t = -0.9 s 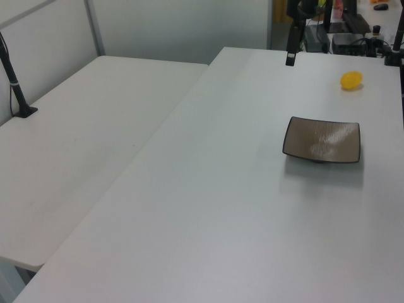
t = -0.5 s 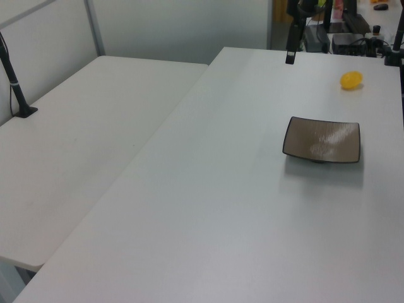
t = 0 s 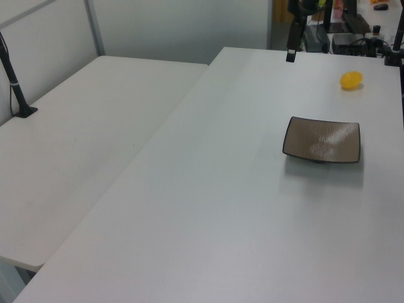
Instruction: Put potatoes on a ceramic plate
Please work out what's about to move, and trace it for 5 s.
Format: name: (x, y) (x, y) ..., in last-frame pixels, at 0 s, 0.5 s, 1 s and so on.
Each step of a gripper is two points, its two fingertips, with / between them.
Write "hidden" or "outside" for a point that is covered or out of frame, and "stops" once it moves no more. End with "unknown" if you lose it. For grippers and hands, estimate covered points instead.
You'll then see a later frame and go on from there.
yellow potato: (351, 80) (351, 80) (351, 80) (351, 80) (351, 80) (351, 80) (351, 80) (351, 80) (352, 80) (354, 72) (356, 45)
gripper: (295, 50)/(290, 62) (293, 48)/(297, 60) (302, 47)/(321, 56) (317, 36)/(335, 44) (337, 33)/(353, 42) (339, 55)/(354, 65) (342, 68)/(356, 79) (342, 77)/(356, 87) (345, 80)/(355, 87) (346, 74)/(356, 81) (347, 45)/(357, 52)

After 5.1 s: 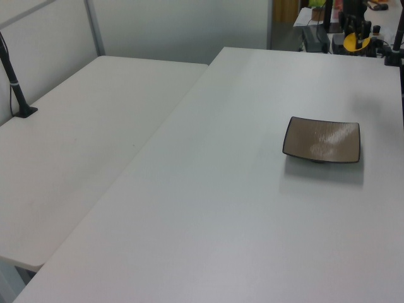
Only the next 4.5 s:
yellow potato: (357, 42) (358, 38) (347, 62) (336, 96) (326, 123) (319, 138) stops
gripper: (348, 43)/(358, 49) (354, 36)/(363, 42) (341, 63)/(343, 70) (327, 97)/(327, 106) (322, 124)/(322, 134) (318, 130)/(318, 142) (313, 119)/(312, 134) (298, 69)/(291, 81) (319, 32)/(307, 41) (304, 32)/(296, 43)

